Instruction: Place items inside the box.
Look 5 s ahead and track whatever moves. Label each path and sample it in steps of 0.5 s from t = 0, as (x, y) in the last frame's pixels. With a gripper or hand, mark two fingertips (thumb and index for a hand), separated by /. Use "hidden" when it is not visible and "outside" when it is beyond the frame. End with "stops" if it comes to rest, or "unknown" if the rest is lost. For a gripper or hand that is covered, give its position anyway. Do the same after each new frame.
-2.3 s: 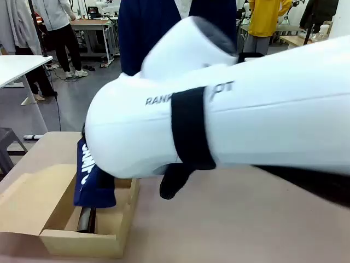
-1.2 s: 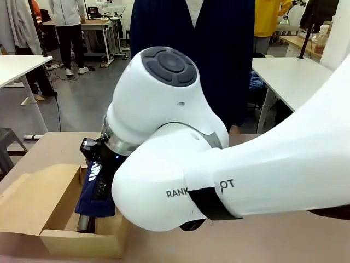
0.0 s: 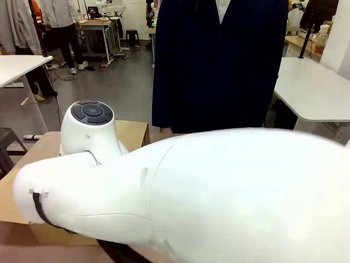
hand on the right: outside (243, 142)/(248, 151) (243, 142)/(247, 150) (242, 141)/(247, 150) (242, 141)/(247, 150) (242, 140)/(247, 149) (241, 140)/(246, 149) (238, 138)/(243, 147) (236, 137)/(241, 146) stops
robot's right gripper: (73, 193)/(70, 192) (74, 185)/(71, 184) (81, 184)/(78, 183) (85, 194)/(72, 188) (88, 187)/(68, 178) (117, 171)/(85, 157) (185, 181)/(155, 166) (196, 190)/(167, 177) (246, 145)/(234, 114) (348, 177)/(337, 143) outside/(333, 178)

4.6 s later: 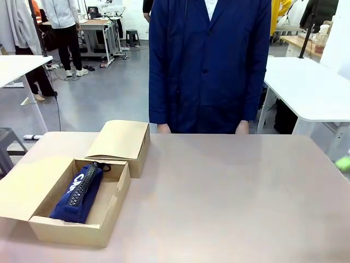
hand on the right: (235, 136)/(240, 145) (236, 136)/(241, 145) (236, 136)/(241, 145) (235, 138)/(240, 147) (233, 140)/(238, 149) (233, 142)/(238, 150) (235, 143)/(240, 152) (238, 144)/(242, 153) (239, 144)/(243, 153) (238, 143)/(242, 152) (236, 143)/(240, 152)
robot's left gripper: outside outside outside (53, 125)/(51, 136) (40, 115)/(39, 108) (44, 127)/(45, 118) outside/(9, 132) outside/(12, 136) outside/(3, 159) outside/(1, 170) outside/(9, 177)
robot's right gripper: outside/(338, 162) outside/(337, 176) outside/(339, 173) stops

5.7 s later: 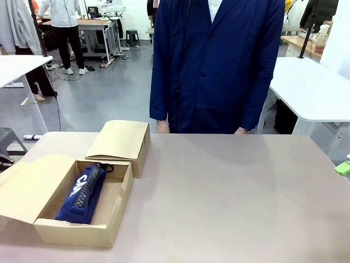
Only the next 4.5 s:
cardboard box with hinged lid: (68, 199) (66, 193) (69, 192) (78, 197) (86, 202) stops
hand on the right: (232, 142)/(237, 151) (232, 141)/(236, 150) (232, 139)/(236, 148) (231, 138)/(236, 147) (230, 138)/(235, 146) stops
robot's left gripper: outside/(19, 179) outside/(17, 162) outside/(27, 159) (16, 210)/(50, 183) (37, 230)/(68, 203) (41, 230)/(69, 204) (41, 228)/(69, 201) (22, 185)/(48, 165) (15, 148)/(25, 156) (16, 142)/(22, 153)

